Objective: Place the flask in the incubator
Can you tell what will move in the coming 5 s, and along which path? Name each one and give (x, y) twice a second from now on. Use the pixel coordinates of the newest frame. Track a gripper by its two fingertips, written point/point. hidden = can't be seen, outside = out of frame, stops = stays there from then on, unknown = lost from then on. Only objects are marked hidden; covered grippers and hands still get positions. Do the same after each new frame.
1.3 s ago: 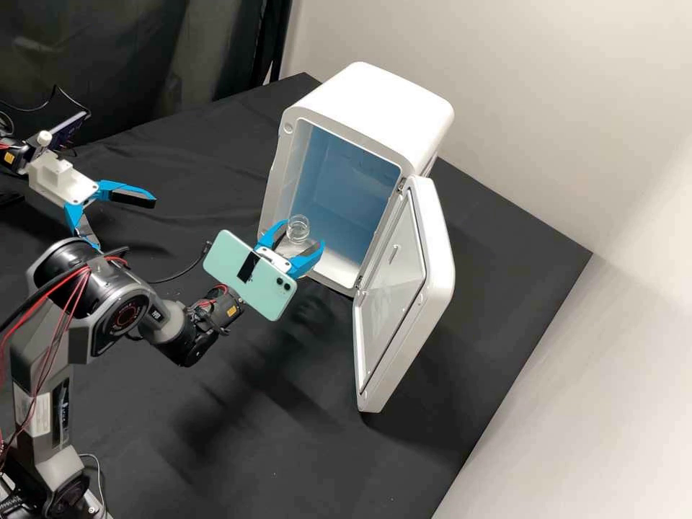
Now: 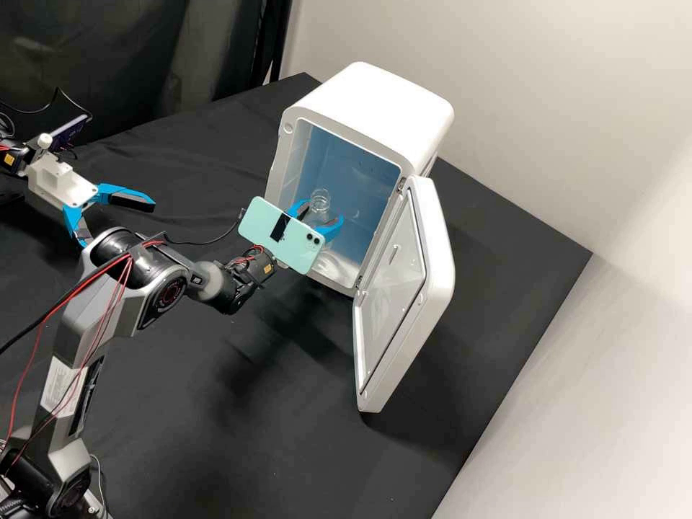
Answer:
clear glass flask: (316, 227) (316, 230) (318, 233) (328, 227) (340, 213) (347, 208) (351, 212) (352, 218) (347, 222) (341, 221) (340, 221)
robot's left gripper: (91, 246)/(147, 202) (106, 226)/(153, 177) (101, 229)/(151, 180) (106, 230)/(155, 182) (108, 230)/(156, 184) (108, 233)/(156, 186) stops
robot's right gripper: (330, 233) (329, 238) (341, 233) (353, 223) (367, 222) (370, 227) (356, 227) (351, 229) (349, 228) (347, 229) (342, 233)

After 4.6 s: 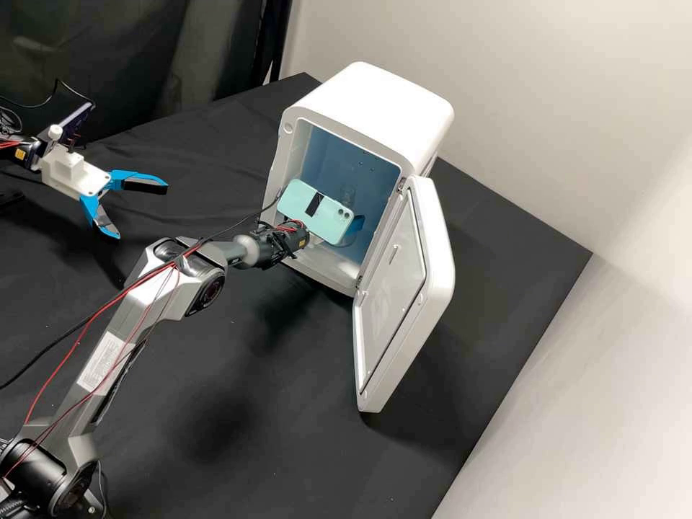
robot's left gripper: (113, 233)/(159, 184) (112, 235)/(159, 186) (112, 235)/(159, 186) (112, 235)/(159, 186) (112, 235)/(159, 186) (112, 233)/(159, 185) (112, 233)/(159, 185) (112, 233)/(159, 185) (112, 232)/(159, 183) (108, 232)/(157, 182) (104, 223)/(154, 171)
robot's right gripper: (355, 229) (348, 228) (349, 228) (346, 229) (340, 239) (344, 243) (345, 242) (345, 242) (354, 226) (338, 238) (291, 279)

